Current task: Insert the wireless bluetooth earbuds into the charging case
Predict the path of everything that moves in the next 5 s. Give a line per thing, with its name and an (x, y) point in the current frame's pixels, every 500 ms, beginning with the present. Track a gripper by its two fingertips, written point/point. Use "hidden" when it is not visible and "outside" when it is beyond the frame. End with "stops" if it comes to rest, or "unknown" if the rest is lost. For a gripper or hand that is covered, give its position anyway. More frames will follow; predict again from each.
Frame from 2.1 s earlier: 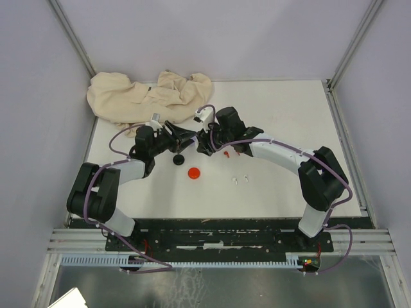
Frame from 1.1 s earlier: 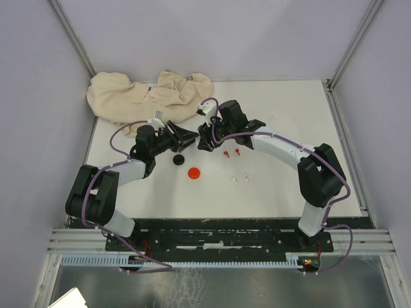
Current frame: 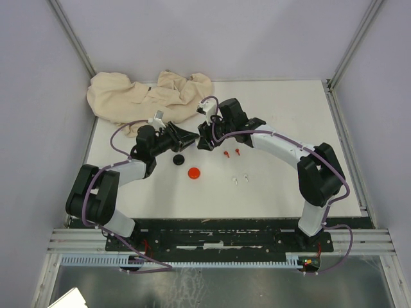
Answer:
robot's right gripper: (198, 147)/(204, 140) (198, 147)/(204, 140) (199, 147)/(205, 140) (199, 147)/(205, 140) (199, 147)/(205, 140) (203, 138)/(213, 129) (210, 132)/(222, 124) (210, 138)/(222, 130) (212, 144)/(225, 137) (217, 143)/(230, 136) (216, 141)/(229, 134)

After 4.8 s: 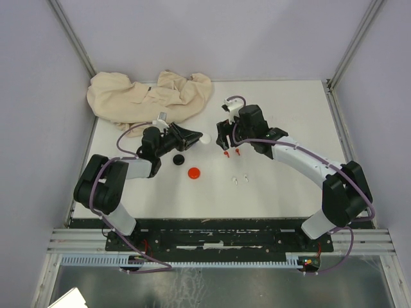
robot's left gripper: (201, 136)/(202, 134) (207, 138)/(208, 136) (207, 136)/(208, 134) (200, 131)/(200, 129) (197, 129)/(197, 127) (197, 130)/(197, 128) (197, 130)/(197, 128) (197, 130)/(197, 128) (197, 131)/(197, 130) (199, 132)/(199, 130) (202, 136)/(202, 134)
robot's right gripper: (217, 142)/(230, 134) (214, 142)/(227, 135) (214, 144)/(226, 138) (218, 145)/(231, 139) (226, 171)/(236, 165) (230, 178)/(238, 173) (231, 178)/(237, 175) (231, 180)/(236, 177) (233, 179)/(235, 177) (230, 156)/(232, 154) (220, 134)/(222, 133)

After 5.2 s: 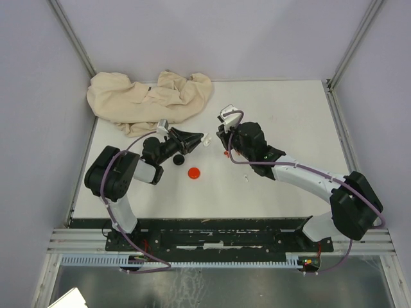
robot's right gripper: (218, 132)/(220, 131) (210, 130)/(212, 128) (207, 136)/(209, 133) (207, 136)/(209, 134) (207, 136)/(209, 134) (206, 139)/(209, 135) (208, 133)/(213, 128) (231, 125)/(240, 122) (241, 164)/(251, 160) (238, 174)/(248, 170) (241, 176)/(249, 173)

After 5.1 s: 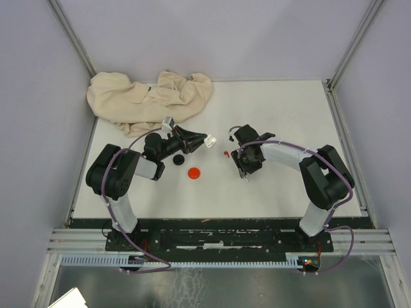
white earbud: (246, 178) (246, 178) (246, 178) hidden hidden hidden (216, 137) (216, 137) hidden hidden hidden
robot's right gripper: (241, 176)/(249, 173) (242, 177)/(248, 174) (245, 174)/(245, 174) (235, 128)/(235, 128) (224, 130)/(224, 130) (219, 133)/(219, 133) (218, 136)/(218, 136) (217, 137)/(217, 137) (217, 138)/(217, 138) (217, 140)/(220, 137) (220, 134)/(227, 127)

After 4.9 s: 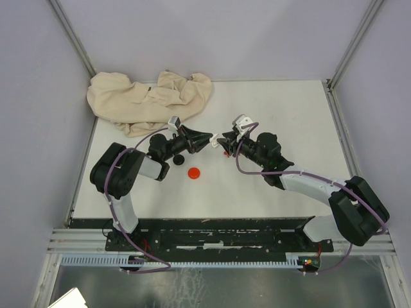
white charging case: (215, 141) (213, 134) (213, 132) (211, 134) (211, 137) (213, 137) (212, 136) (210, 137) (206, 149) (205, 152) hidden
robot's left gripper: (213, 137)/(212, 135) (209, 130)/(208, 128) (209, 130)/(208, 127) (209, 133)/(208, 130) (209, 136)/(208, 134) (209, 137)/(208, 134) (206, 136)/(205, 133) (204, 140)/(205, 137) (201, 146)/(202, 144) (199, 149)/(201, 147) (198, 151)/(200, 149)
robot's right gripper: (217, 139)/(221, 134) (231, 134)/(241, 128) (218, 149)/(228, 142) (208, 146)/(220, 138) (210, 141)/(222, 134) (214, 141)/(227, 134) (221, 141)/(236, 134) (234, 139)/(250, 134) (231, 143)/(247, 137) (212, 160)/(223, 152) (203, 170)/(213, 160)

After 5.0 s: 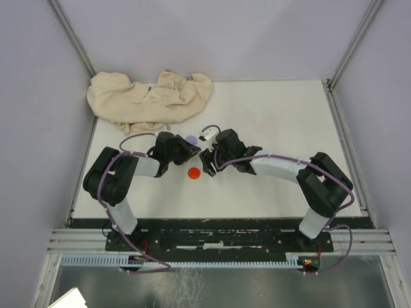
red round charging case: (194, 173) (194, 173) (194, 173) (194, 173) (194, 173) (194, 173) hidden (207, 156) stops
robot's left gripper: (198, 151)/(200, 149) (198, 152)/(200, 149) (196, 154)/(201, 149) (187, 139)/(193, 133) (167, 145)/(172, 137) (166, 146)/(171, 138) (174, 143)/(178, 136) (199, 147)/(202, 142) (205, 151)/(209, 147) (207, 153)/(210, 150) (208, 155)/(210, 153)
robot's right gripper: (204, 170)/(213, 160) (199, 173)/(208, 162) (199, 174)/(208, 163) (196, 177)/(205, 165) (190, 180)/(199, 168) (191, 178)/(198, 169) (198, 175)/(205, 166) (206, 159)/(213, 150) stops

